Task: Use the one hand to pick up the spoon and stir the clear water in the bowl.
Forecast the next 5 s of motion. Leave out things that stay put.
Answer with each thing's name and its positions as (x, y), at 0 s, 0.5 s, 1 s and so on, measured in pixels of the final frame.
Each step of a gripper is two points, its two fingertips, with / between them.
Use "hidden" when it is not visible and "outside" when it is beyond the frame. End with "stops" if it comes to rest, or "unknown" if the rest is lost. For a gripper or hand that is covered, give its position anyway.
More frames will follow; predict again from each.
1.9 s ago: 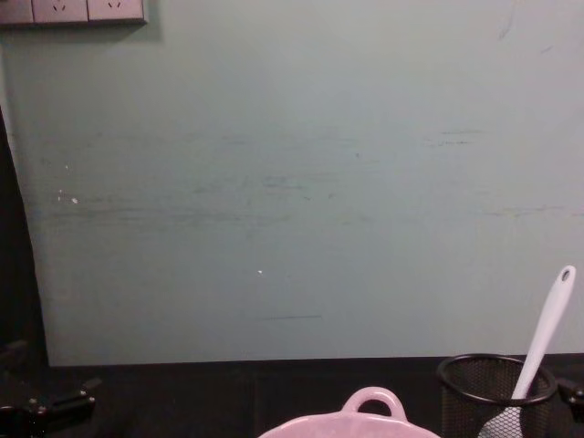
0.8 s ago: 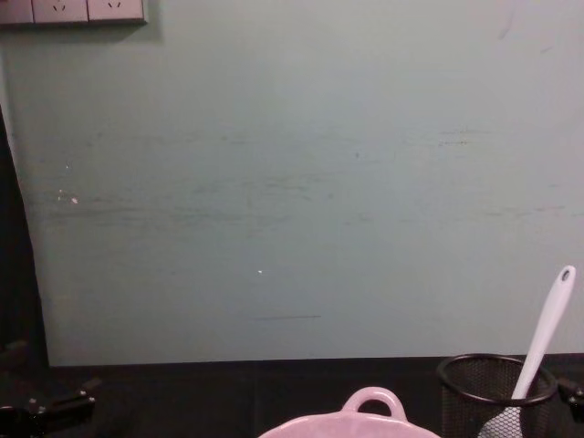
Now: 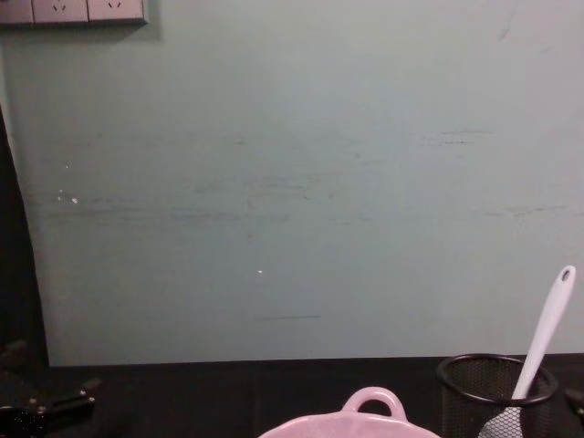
white silicone spatula: (526, 383) (526, 383) (526, 383) (526, 383) (526, 383) (526, 383) (526, 383) (526, 383) (525, 382) (524, 381) (530, 360)
robot's right gripper: (573, 397)/outside outside outside (573, 298)/outside (543, 293)/outside (531, 286)/(575, 321) (522, 285)/(565, 320) (521, 285)/(563, 319) (529, 293)/(554, 312) (543, 301)/(549, 305) (544, 285)/(551, 288)

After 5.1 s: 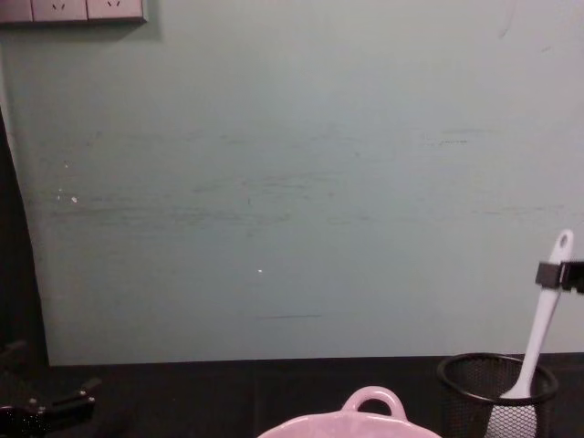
white silicone spatula: (533, 350) (522, 289) (496, 209) (413, 179) (349, 239) (339, 297) (332, 343) (331, 360) (331, 362) (336, 361) (346, 358)
robot's right gripper: (544, 275)/(551, 278) (521, 212)/(528, 212) (488, 126)/(495, 125) (400, 86)/(407, 84) (338, 155)/(345, 154) (329, 216)/(335, 213) (319, 264)/(326, 259) (317, 287)/(324, 281) (317, 287)/(324, 281) (322, 283)/(329, 277) (330, 285)/(337, 277)

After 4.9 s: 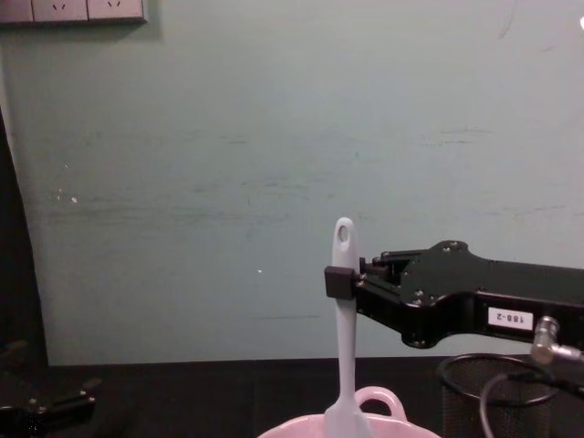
white silicone spatula: (347, 358) (344, 357) (341, 356) (348, 356) (369, 373) (314, 391) (322, 391) (351, 387) (369, 382) (369, 374) (370, 367)
robot's right gripper: (333, 280)/(340, 272) (294, 319)/(301, 311) (280, 298)/(287, 291) (335, 284)/(341, 278) (364, 301)/(370, 294) (300, 318)/(307, 311) (316, 288)/(324, 283) (380, 290)/(387, 284) (320, 323)/(328, 316) (275, 310)/(283, 304) (312, 292)/(320, 287)

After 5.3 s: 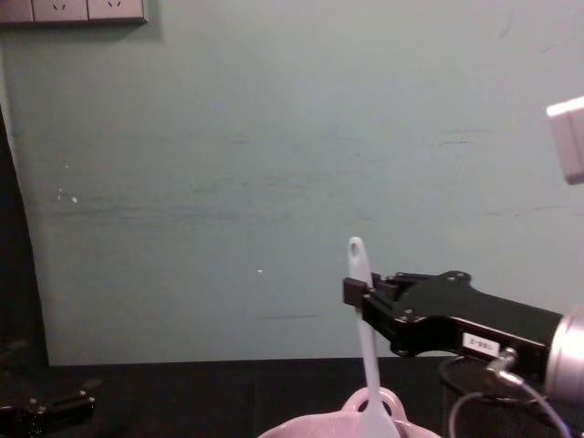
white silicone spatula: (370, 362) (387, 375) (344, 383) (307, 373) (359, 363) (359, 379) (307, 389) (342, 365) (392, 367) (375, 367) (358, 368)
robot's right gripper: (350, 288)/(358, 283) (369, 298)/(377, 292) (308, 316)/(316, 311) (287, 297)/(296, 292) (349, 285)/(357, 281) (348, 300)/(357, 294) (285, 305)/(294, 300) (331, 285)/(339, 281) (390, 297)/(398, 293) (334, 320)/(343, 315) (300, 306)/(308, 301)

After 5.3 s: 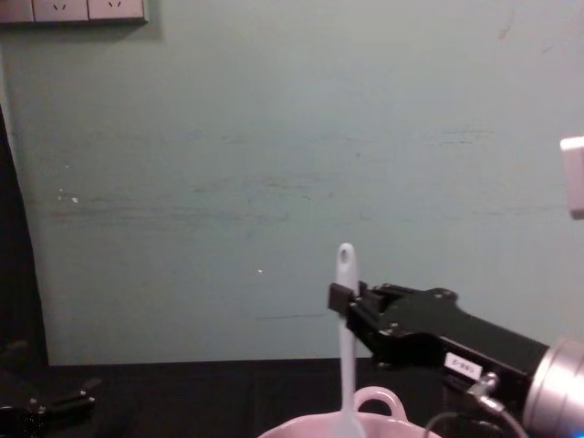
white silicone spatula: (348, 368) (391, 376) (327, 402) (297, 379) (349, 371) (378, 378) (376, 380) (365, 372) (354, 364) (374, 349) (407, 282)
robot's right gripper: (335, 293)/(343, 289) (386, 307)/(394, 302) (328, 326)/(337, 321) (281, 303)/(290, 297) (330, 292)/(339, 288) (368, 299)/(376, 294) (333, 321)/(342, 315) (279, 309)/(288, 304) (336, 292)/(345, 287) (351, 287)/(360, 283) (392, 187)/(402, 184)

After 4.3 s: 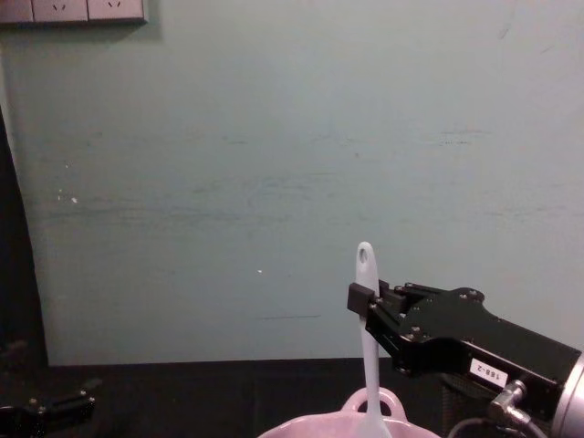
white silicone spatula: (370, 370) (379, 318) (450, 226) (536, 234) (535, 304) (528, 357) (527, 365) (527, 373) (532, 380) (537, 385) (537, 385)
robot's right gripper: (355, 293)/(363, 288) (362, 242)/(371, 237) (445, 140)/(455, 139) (543, 147)/(552, 148) (550, 215)/(559, 217) (543, 275)/(551, 278) (544, 287)/(552, 291) (539, 285)/(554, 290) (522, 277)/(564, 294) (515, 275)/(573, 298) (523, 303)/outside

